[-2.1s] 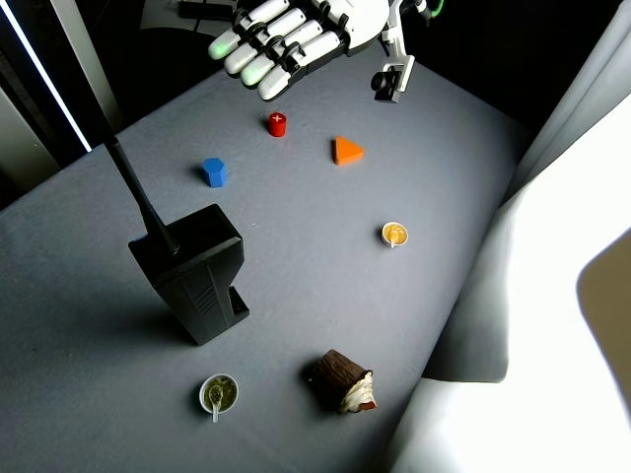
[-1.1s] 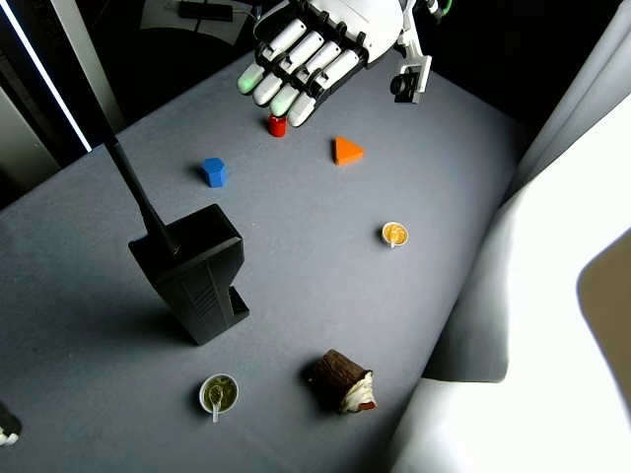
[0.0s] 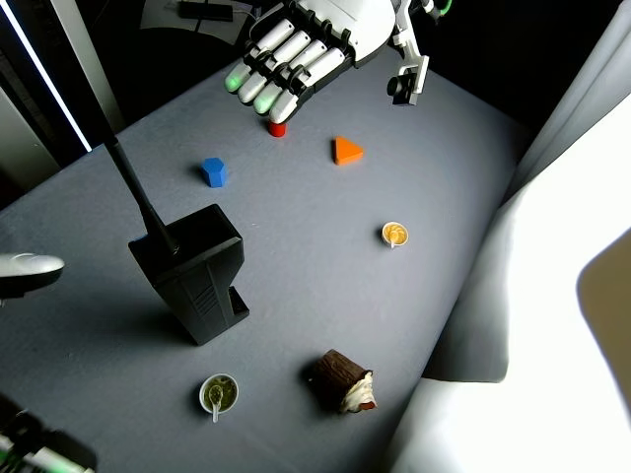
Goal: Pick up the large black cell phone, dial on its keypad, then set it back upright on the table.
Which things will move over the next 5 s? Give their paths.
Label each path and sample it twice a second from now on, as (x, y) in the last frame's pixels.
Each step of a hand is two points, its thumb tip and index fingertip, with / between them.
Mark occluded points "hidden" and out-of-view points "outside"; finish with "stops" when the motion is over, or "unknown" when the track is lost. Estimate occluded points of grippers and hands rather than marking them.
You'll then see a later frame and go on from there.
large black cell phone: (191, 269) (191, 269) (191, 269) (191, 269) (191, 269) (192, 270) (193, 271) (197, 265) (195, 262) (180, 252) (153, 227)
left robot hand: (64, 265)/(95, 469) (90, 210)/(141, 395) (95, 217)/(145, 403) (110, 203)/(170, 392) (139, 200)/(207, 370) (164, 227)/(224, 388) (177, 227)/(235, 383) (180, 225)/(240, 305) (175, 224)/(240, 273) (154, 217)/(230, 260) (114, 196)/(210, 231)
right robot hand: (253, 37)/(228, 90) (249, 35)/(222, 88) (253, 39)/(236, 96) (260, 44)/(249, 102) (261, 45)/(251, 103) (263, 44)/(254, 102) (262, 43)/(253, 102) (264, 43)/(256, 102) (262, 36)/(249, 93) (268, 41)/(245, 99) (289, 68)/(253, 141)

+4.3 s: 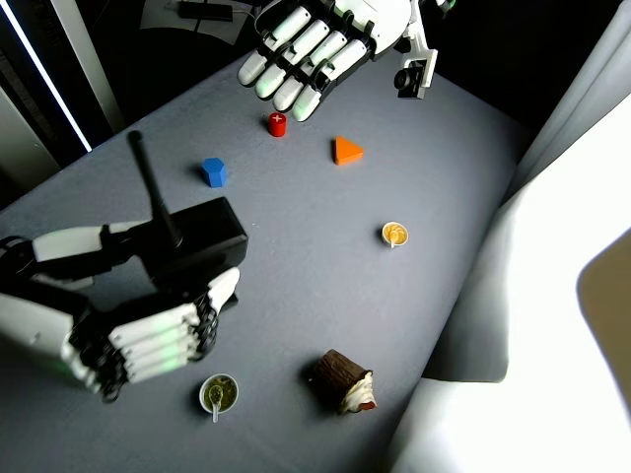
large black cell phone: (190, 261) (164, 237) (147, 217) (147, 205) (150, 197) (151, 194) (151, 191) (150, 190) (147, 193) (145, 196) (144, 198)
left robot hand: (170, 225)/(238, 272) (130, 204)/(218, 242) (105, 186)/(206, 217) (104, 175)/(208, 202) (107, 168)/(211, 194) (108, 165)/(213, 191) (108, 161)/(214, 186) (106, 160)/(212, 184) (101, 162)/(210, 186) (98, 164)/(209, 190) (96, 166)/(208, 194)
right robot hand: (259, 30)/(242, 83) (281, 57)/(250, 124) (287, 78)/(237, 154) (281, 91)/(217, 174) (282, 108)/(224, 203) (266, 118)/(211, 212) (293, 117)/(247, 211) (310, 119)/(268, 218) (301, 126)/(255, 228) (284, 113)/(230, 200) (268, 101)/(204, 172)

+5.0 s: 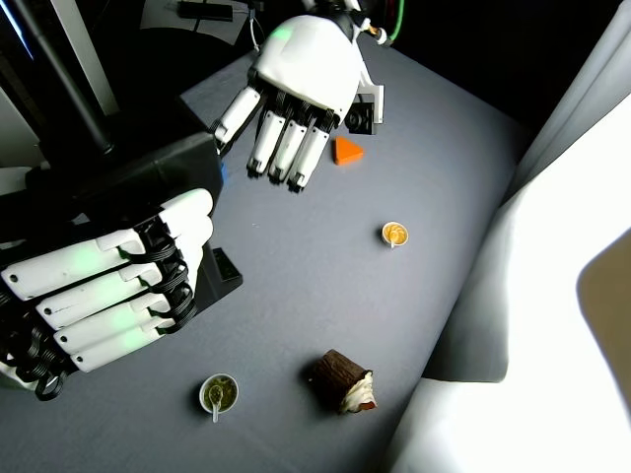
large black cell phone: (144, 198) (139, 230) (135, 262) (130, 279) (130, 285) (134, 289) (136, 277) (133, 272) (128, 275) (124, 280) (123, 289)
left robot hand: (96, 166)/(208, 194) (92, 197)/(199, 236) (88, 229)/(191, 279) (89, 246)/(184, 298) (96, 252)/(184, 303) (104, 258)/(187, 305) (104, 250)/(187, 287) (97, 247)/(182, 280) (91, 250)/(176, 283) (89, 255)/(172, 291) (89, 262)/(170, 304)
right robot hand: (268, 101)/(204, 172) (245, 74)/(184, 127) (222, 48)/(163, 82) (209, 24)/(149, 47) (207, 6)/(145, 23) (243, 9)/(196, 38) (275, 31)/(245, 71) (279, 42)/(253, 83) stops

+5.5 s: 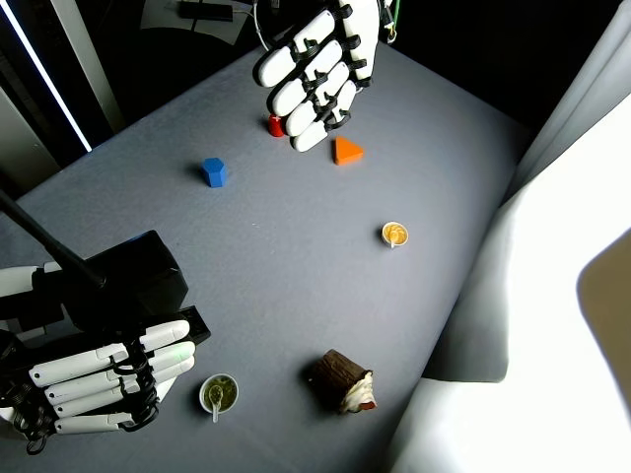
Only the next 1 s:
left robot hand: (84, 266)/(189, 326) (58, 275)/(173, 357) (32, 285)/(156, 388)

